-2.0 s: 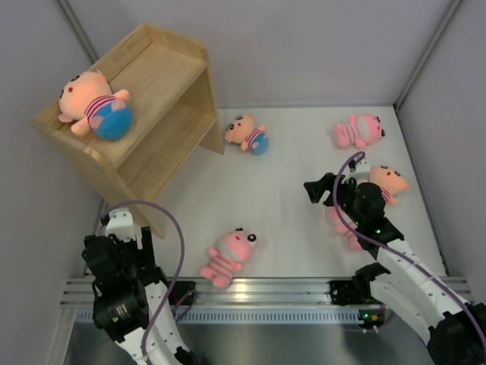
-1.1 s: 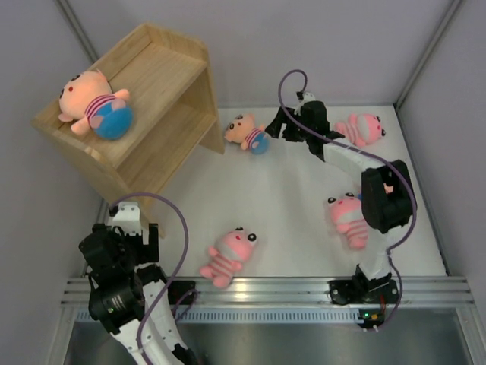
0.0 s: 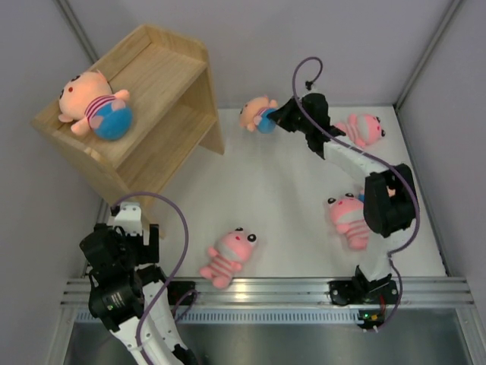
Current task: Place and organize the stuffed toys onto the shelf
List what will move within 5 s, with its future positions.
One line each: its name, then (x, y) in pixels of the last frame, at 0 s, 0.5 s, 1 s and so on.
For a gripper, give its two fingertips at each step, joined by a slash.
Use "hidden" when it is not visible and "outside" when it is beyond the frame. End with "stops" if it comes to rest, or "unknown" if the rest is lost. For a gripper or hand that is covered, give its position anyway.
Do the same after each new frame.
boy doll with blue shorts: (258, 115) (198, 30) (150, 52) (137, 64) (134, 68) stops
boy doll with blue shorts: (383, 187) (383, 187) (383, 187) (383, 187) (383, 187) (383, 187) (382, 187) (380, 186) (366, 150) (307, 3) (219, 32)
robot's left gripper: (118, 241)/(152, 241) (120, 241)/(154, 241) (120, 241)/(154, 242) (116, 243)/(151, 243) (114, 243)/(150, 244) (114, 243)/(150, 244) (118, 241)/(153, 243) (119, 241)/(154, 243) (120, 241)/(154, 244) (122, 238)/(157, 241) (123, 210)/(156, 217)
robot's right gripper: (268, 117)/(269, 117) (239, 33)/(239, 33) (174, 70)/(174, 71) (157, 79)/(157, 79) (145, 85)/(161, 91) (240, 63)/(266, 66) (383, 164)/(395, 190) (374, 186)/(383, 210) (379, 182)/(380, 184) (310, 17)/(311, 17) (222, 54)/(223, 54)

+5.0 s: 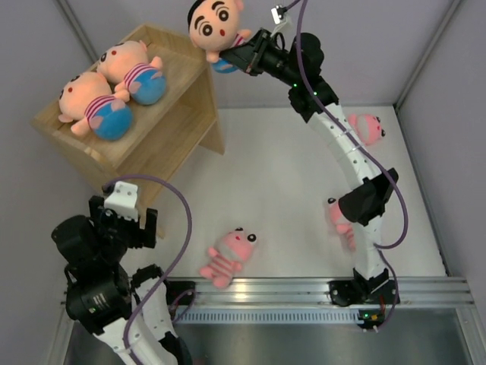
boy doll with blue shorts: (96, 106) (96, 106) (96, 106) (96, 106) (101, 103) (130, 86) (132, 81) (129, 73) stops
boy doll with blue shorts: (132, 71) (132, 71) (132, 71) (132, 71) (135, 69) (151, 57) (153, 54) (154, 47) stops
boy doll with blue shorts: (219, 32) (221, 36) (229, 40) (231, 55) (233, 49) (222, 43) (210, 40) (220, 41) (222, 50) (187, 113) (146, 141)
robot's left gripper: (123, 210)/(156, 217) (100, 148)/(139, 162) (77, 121)/(108, 129) (68, 124)/(97, 129) (57, 118)/(83, 120) (109, 100)/(134, 105) (103, 101)/(131, 106) (102, 90)/(130, 94) (93, 107)/(128, 113) (112, 144)/(149, 158) (115, 147)/(144, 158)
robot's right gripper: (222, 54)/(223, 54) (219, 62)/(220, 63) (229, 62)/(230, 63) (233, 80)/(235, 81) (239, 74)/(241, 74) (229, 64)/(231, 64) (212, 73)/(214, 74) (229, 65)/(231, 65) (228, 73)/(230, 73) (194, 139)/(196, 138) (159, 166)/(160, 165)

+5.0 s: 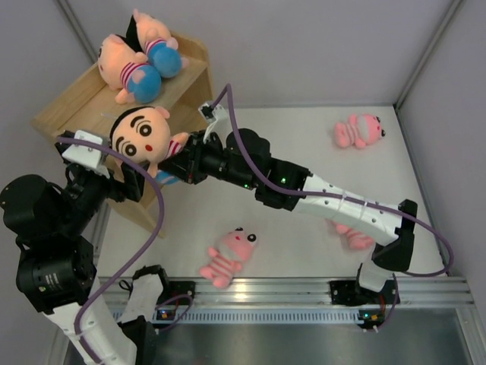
boy doll with blue shorts: (155, 44) (155, 44) (155, 44) (155, 44) (155, 44) (154, 42) (154, 45) (159, 48) (161, 52) stops
boy doll with blue shorts: (148, 143) (124, 113) (101, 93) (91, 93) (85, 92) stops
robot's left gripper: (112, 146)/(148, 160) (108, 129)/(108, 129) (77, 101)/(78, 101) (54, 102)/(79, 105) (45, 104)/(80, 106) (63, 113)/(97, 118) (70, 115)/(103, 119) (70, 119)/(103, 123) (68, 120)/(102, 124) (72, 124)/(104, 129) (68, 135)/(103, 139)
robot's right gripper: (160, 164)/(162, 164) (147, 167)/(164, 156) (187, 134)/(205, 127) (190, 112)/(209, 103) (170, 76)/(189, 64) (166, 63)/(184, 49) (168, 65)/(173, 61) (173, 66)/(173, 65) (178, 72)/(178, 71) (179, 77)/(195, 44) (219, 73)/(249, 46)

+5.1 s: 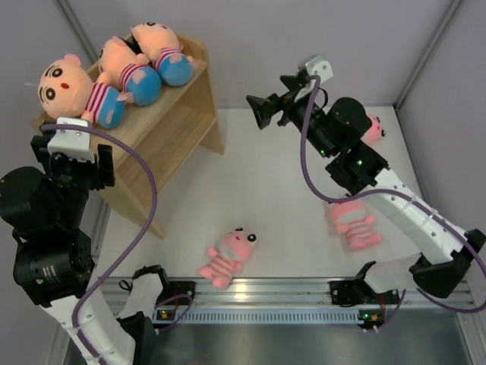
boy doll with blue shorts: (129, 71) (130, 69) (138, 62) stops
boy doll with blue shorts: (162, 52) (163, 51) (170, 43) stops
boy doll with blue shorts: (83, 92) (85, 91) (95, 84) stops
pink plush frog: (229, 257) (229, 257) (229, 256) (222, 244) (175, 207) (174, 213) (168, 205) (166, 202) (163, 197) (173, 153) (168, 139)
wooden shelf: (134, 123) (136, 122) (144, 116) stops
robot's left gripper: (74, 143)/(108, 147) (126, 191)/(145, 198) (142, 202)/(156, 211) (141, 200)/(164, 217) (153, 194)/(178, 220) (163, 207)/(163, 207) (154, 201)/(154, 201) (152, 200)/(152, 200) (145, 197)/(156, 201) (120, 197)/(153, 205) (95, 201)/(133, 203)
robot's right gripper: (248, 94)/(280, 75) (241, 224)/(258, 206) (233, 252)/(245, 239) (229, 228)/(229, 227) (183, 194)/(183, 192) (182, 210)/(178, 182) (215, 228)/(213, 192) (199, 236)/(198, 207) (183, 214)/(183, 212) (206, 151)/(207, 150) (181, 151)/(181, 150)

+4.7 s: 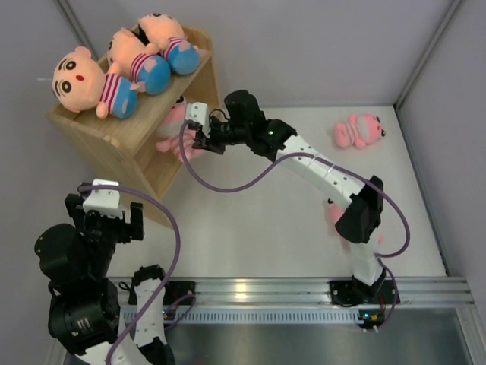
pink plush frog: (178, 129) (159, 147) (147, 153) stops
pink plush frog: (359, 131) (359, 131) (359, 131) (359, 131) (359, 131) (359, 131) (321, 123) (238, 111) (192, 127) (182, 133) (173, 126)
robot's left gripper: (103, 199)/(139, 203) (93, 201)/(131, 203) (94, 202)/(131, 204) (96, 202)/(133, 205) (116, 214)/(150, 221) (120, 217)/(152, 224) (122, 217)/(154, 224) (123, 217)/(155, 224) (122, 219)/(154, 227) stops
robot's right gripper: (193, 146)/(193, 145) (170, 159)/(170, 158) (164, 176)/(163, 153) (218, 152)/(231, 125) (351, 126)/(367, 138) (344, 135)/(353, 148) (340, 134)/(340, 134) (247, 130)/(247, 130) (205, 149)/(206, 149) (199, 143)/(200, 142) (187, 141)/(192, 129)

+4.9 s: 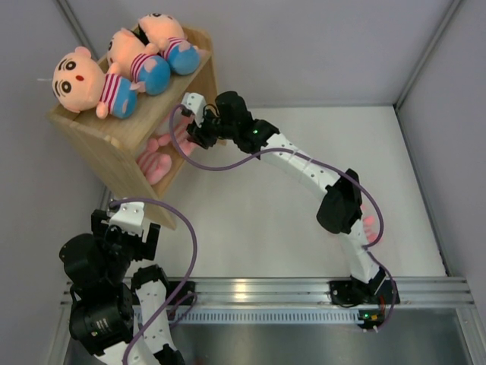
pink plush frog: (173, 126) (170, 122) (168, 120) (169, 120) (166, 124) (163, 128) (174, 124) (180, 115) (171, 131) (166, 129) (162, 129)
robot's right gripper: (188, 140)/(191, 130) (186, 139)/(199, 121) (184, 126)/(199, 120) (188, 136)/(200, 133) (185, 135)/(186, 135) (182, 146)/(183, 145) (198, 137)/(211, 128) (270, 103)/(293, 102) (201, 138)/(218, 133) (194, 135)/(195, 135) (184, 129)/(184, 129)

